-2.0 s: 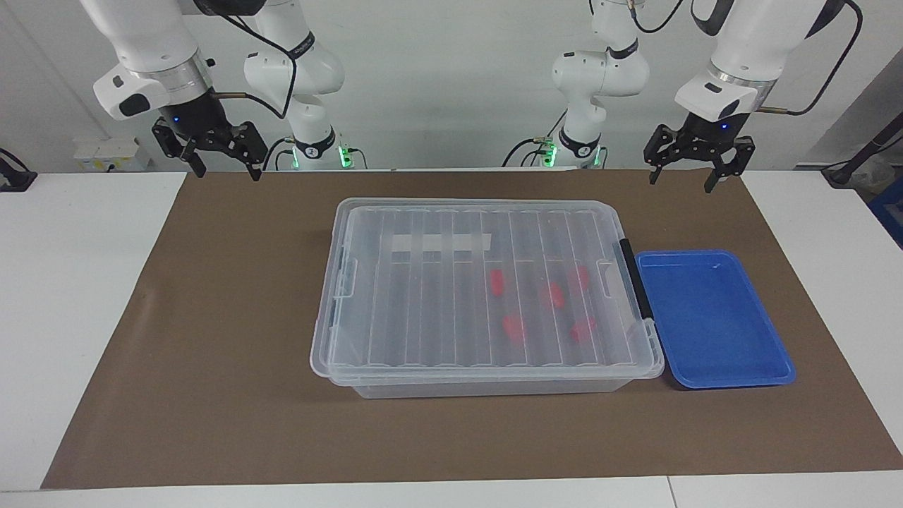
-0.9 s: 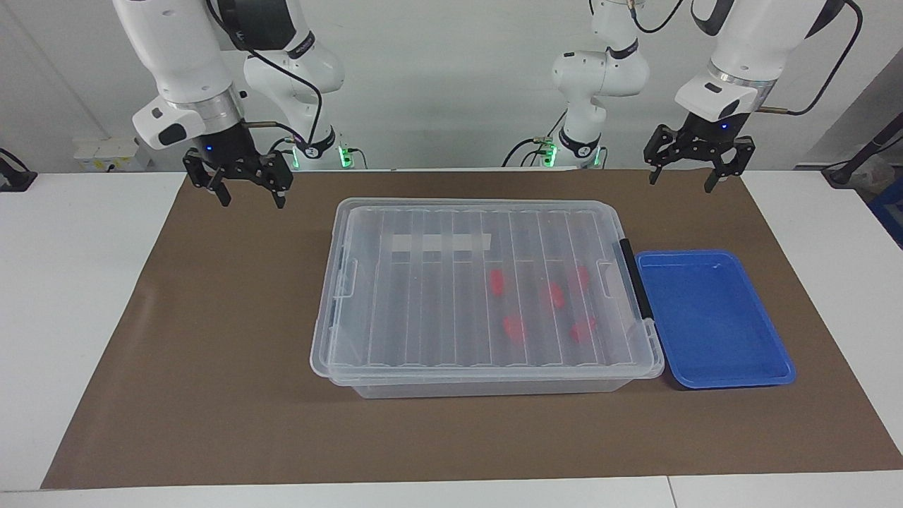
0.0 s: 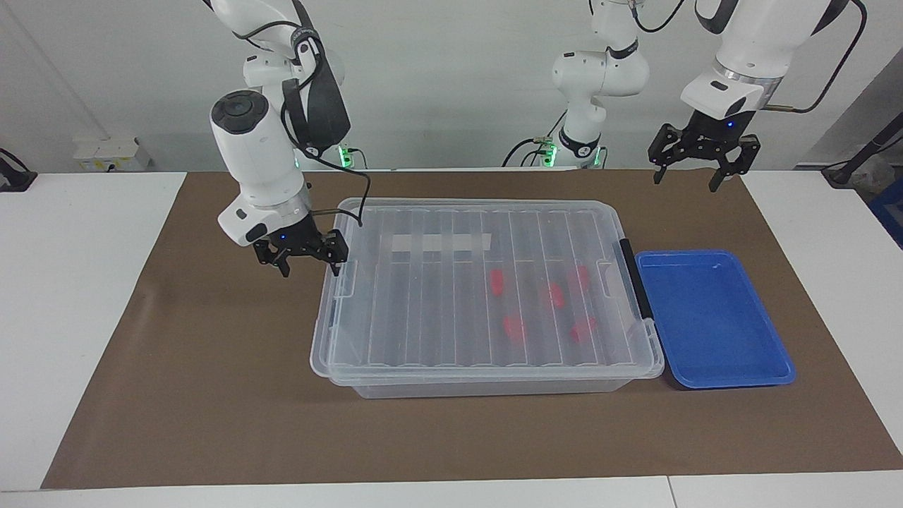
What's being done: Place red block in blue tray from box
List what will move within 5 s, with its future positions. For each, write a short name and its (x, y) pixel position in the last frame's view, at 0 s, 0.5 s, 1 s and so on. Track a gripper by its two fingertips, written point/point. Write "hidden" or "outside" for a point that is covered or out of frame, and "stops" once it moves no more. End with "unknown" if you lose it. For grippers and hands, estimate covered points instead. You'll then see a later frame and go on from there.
clear plastic box lid: (483, 286) (479, 286) (473, 286) (430, 286) (394, 286) (369, 285) stops
robot's left gripper: (661, 180)/(712, 187) (667, 185)/(719, 191) (670, 204)/(722, 209) (720, 208)/(769, 208) (659, 224)/(703, 218) (596, 277)/(634, 265) (562, 291)/(593, 272) (537, 292)/(566, 275) (535, 302)/(565, 286) (541, 302)/(564, 291) (555, 295)/(566, 290)
robot's right gripper: (289, 273)/(335, 272) (291, 275)/(336, 274) (280, 276)/(326, 275) (239, 283)/(287, 276) (205, 288)/(253, 273) (182, 289)/(230, 271) (178, 287)/(227, 270) (210, 252)/(261, 248) (225, 226)/(275, 230) (215, 190)/(266, 195) (213, 182)/(263, 189)

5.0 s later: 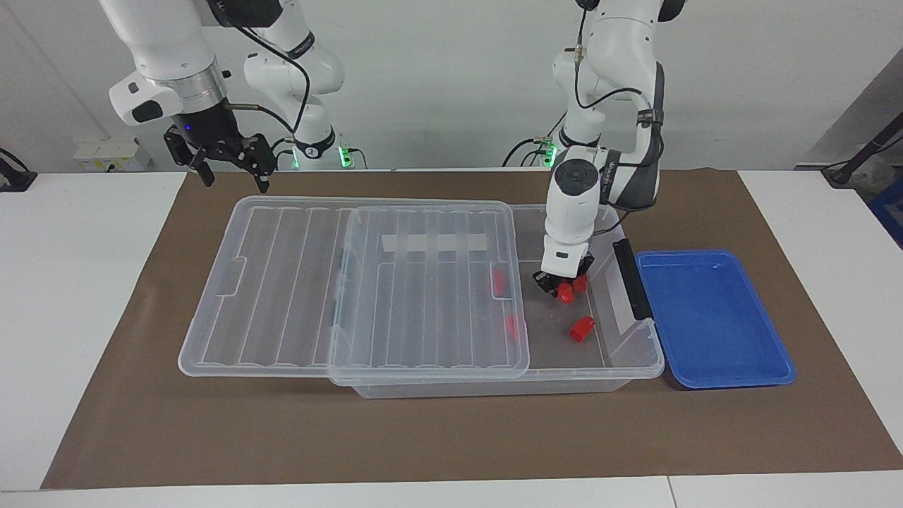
clear plastic box lid: (363, 285) (363, 285) (363, 285) (363, 285) (363, 285) (363, 285) (363, 285) (365, 285) (386, 285) (419, 286) (445, 286)
red block: (564, 291) (619, 261) (718, 248) (749, 278) (724, 299) (714, 310) (710, 312) stops
robot's left gripper: (555, 295)/(566, 290) (607, 261)/(620, 254) (708, 243)/(725, 240) (737, 276)/(752, 275) (715, 298)/(730, 298) (705, 310)/(719, 310) (699, 313)/(713, 312) (696, 314)/(710, 313) (689, 312)/(721, 310) (706, 252)/(752, 251) (687, 178)/(736, 176)
robot's right gripper: (213, 182)/(263, 189) (213, 182)/(264, 189) (214, 184)/(265, 188) (215, 185)/(267, 188) (212, 197)/(260, 200) (205, 226)/(212, 227) (194, 254)/(194, 254) (201, 277)/(202, 277) (232, 280)/(232, 280) (263, 279)/(263, 279) (292, 277)/(292, 277)

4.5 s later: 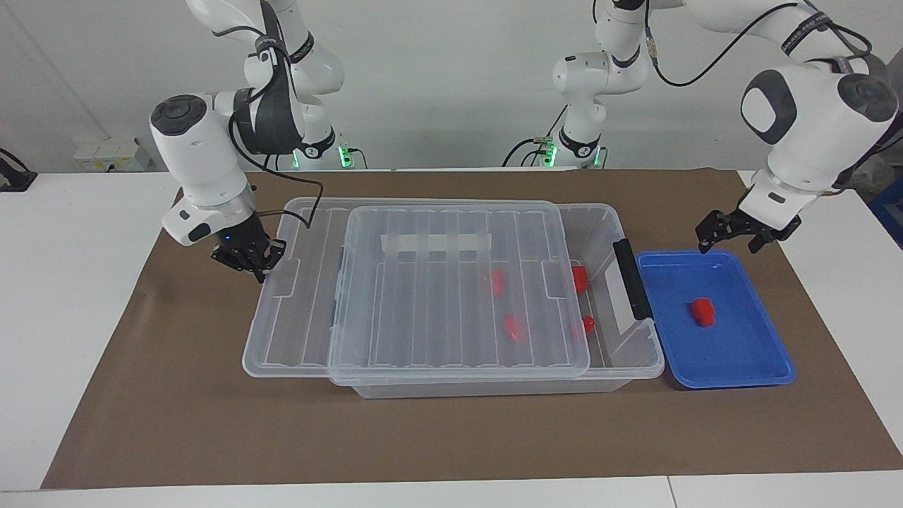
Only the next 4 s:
clear plastic box lid: (419, 286) (445, 286) (468, 286) stops
robot's left gripper: (706, 251)/(752, 250) (687, 177)/(736, 174) (676, 142)/(726, 142) (682, 156)/(733, 155) (671, 163)/(722, 162) (674, 163)/(725, 162) (675, 163)/(726, 162) (672, 171)/(722, 170) (670, 174)/(720, 174)
robot's right gripper: (263, 279)/(264, 279) (292, 277)/(293, 276) (311, 273)/(312, 273) (317, 272)/(317, 272) (284, 248)/(284, 248) (240, 230)/(259, 231) (200, 180)/(252, 183) (193, 170)/(245, 174) (196, 172)/(247, 177)

